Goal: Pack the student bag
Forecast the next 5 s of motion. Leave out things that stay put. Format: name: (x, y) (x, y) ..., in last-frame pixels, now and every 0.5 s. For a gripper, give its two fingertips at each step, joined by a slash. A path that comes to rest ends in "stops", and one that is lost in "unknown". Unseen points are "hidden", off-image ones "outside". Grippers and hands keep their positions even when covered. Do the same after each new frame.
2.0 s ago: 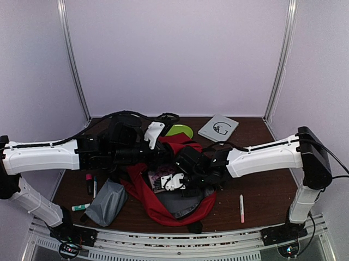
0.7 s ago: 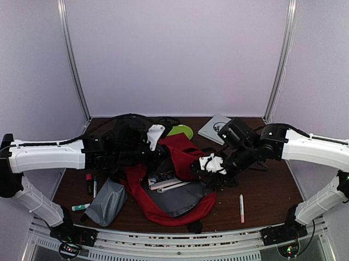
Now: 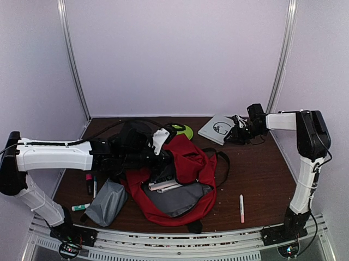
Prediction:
right gripper: (224, 139)/(226, 142) (220, 138)/(224, 143) (219, 140)/(224, 145) (220, 140)/(223, 144) (228, 145)/(231, 148) (239, 151)/(242, 155) (231, 141)/(234, 146) (224, 139)/(228, 145) (223, 141)/(227, 146) stops

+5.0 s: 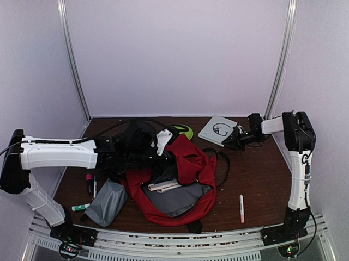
white book with letter G: (218, 130) (217, 130) (224, 137) (237, 150) (247, 159) (254, 164) (254, 164) (254, 164) (247, 163) (242, 162) (241, 162)
left gripper: (176, 159)/(175, 162) (176, 159)/(175, 162) (176, 159)/(175, 162) (180, 157)/(178, 161) (192, 152)/(188, 159) (227, 133)/(222, 138) (239, 148)/(237, 154) (241, 155)/(237, 160) (238, 159)/(232, 164) (237, 161)/(230, 166) (237, 161)/(230, 166)
right gripper: (221, 143)/(224, 147) (220, 143)/(222, 146) (232, 151)/(233, 153) (250, 163)/(252, 166) (266, 165)/(270, 167) (274, 163)/(278, 166) (270, 162)/(274, 166) (263, 162)/(269, 165) (257, 162)/(263, 165) (248, 157)/(254, 160) (252, 145)/(255, 147)

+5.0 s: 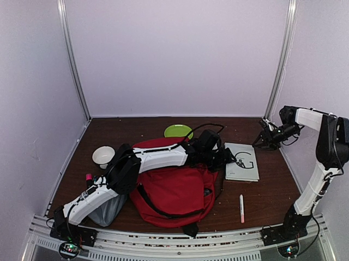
white book with letter G: (241, 162) (240, 162) (235, 160) (235, 162) (233, 163) (236, 154) (240, 146) (241, 144) (244, 148) (245, 150) (247, 123)
left gripper: (237, 161)/(230, 166) (236, 161)/(229, 166) (233, 158)/(228, 164) (232, 160)/(228, 165) (228, 161)/(226, 164) (229, 153)/(228, 156) (232, 146)/(231, 149) (234, 143)/(233, 146) (219, 130)/(218, 132) (196, 162)/(192, 165) (192, 180)/(185, 184)
right gripper: (252, 145)/(255, 147) (251, 162)/(259, 166) (245, 159)/(251, 165) (241, 155)/(245, 161) (249, 153)/(255, 160) (251, 152)/(257, 157) (252, 149)/(256, 153) (253, 147)/(257, 151) (256, 140)/(259, 142) (256, 140)/(259, 142) (256, 114)/(259, 116)

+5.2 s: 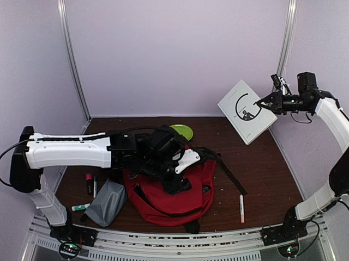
red backpack: (170, 181) (170, 181) (170, 181) (168, 181) (167, 180) (166, 178) (167, 173) stops
white book with letter G: (248, 111) (249, 125) (252, 140) (242, 155) (227, 169) (213, 178) (201, 178) (197, 175) (189, 173) (182, 171) (181, 175)
left gripper: (191, 187)/(183, 191) (203, 201)/(194, 207) (215, 206)/(210, 210) (206, 186)/(202, 189) (191, 159)/(188, 162) (183, 139)/(180, 142) (186, 132)/(183, 135) (187, 134)/(184, 136) (187, 136)/(183, 138) (186, 138)/(183, 140) (184, 141)/(181, 143)
right gripper: (256, 103)/(258, 105) (256, 116)/(259, 119) (259, 131)/(262, 133) (250, 143)/(253, 145) (237, 154)/(241, 157) (224, 161)/(228, 164) (211, 161)/(215, 163) (207, 159)/(211, 162) (200, 156)/(204, 161) (193, 153)/(198, 159) (204, 153)/(209, 160)

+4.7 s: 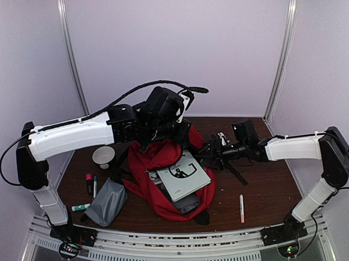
white book with letter G: (182, 173) (181, 176) (181, 177) (180, 177) (179, 180) (178, 181) stops
left gripper: (184, 140)/(181, 142) (184, 141)/(181, 143) (184, 142)/(181, 144) (184, 143)/(180, 145) (183, 144)/(180, 146) (183, 145)/(180, 147) (183, 146)/(179, 148) stops
right gripper: (195, 154)/(202, 164) (211, 152)/(215, 156) (206, 186)/(212, 190) (192, 207)/(199, 211) (187, 205)/(193, 208) (183, 204)/(189, 207) (183, 210)/(189, 213) (183, 212)/(188, 215) (180, 209)/(186, 213) (177, 202)/(183, 207) (179, 208)/(185, 211)

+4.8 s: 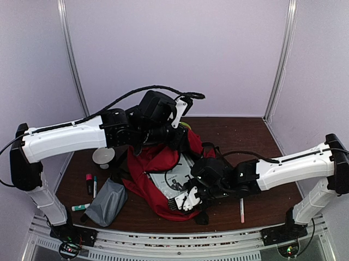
white book with letter G: (175, 181) (175, 181) (174, 179) (169, 169) (164, 161) (162, 157) (162, 156) (166, 158) hidden hidden hidden
left gripper: (181, 147)/(177, 150) (181, 147)/(177, 150) (180, 147)/(177, 149) (177, 147)/(174, 149) (176, 146)/(172, 149) (175, 146)/(172, 148) (173, 145)/(169, 147) (163, 150)/(159, 153) (132, 165)/(125, 172) (116, 181)/(109, 188) (111, 195)/(105, 202)
right gripper: (179, 207)/(185, 211) (179, 208)/(184, 212) (177, 207)/(183, 211) (171, 193)/(176, 197) (162, 180)/(167, 184) (157, 172)/(162, 177) (160, 172)/(164, 178) (179, 185)/(183, 193) (207, 202)/(207, 215) (214, 206)/(212, 219) (215, 206)/(213, 220)

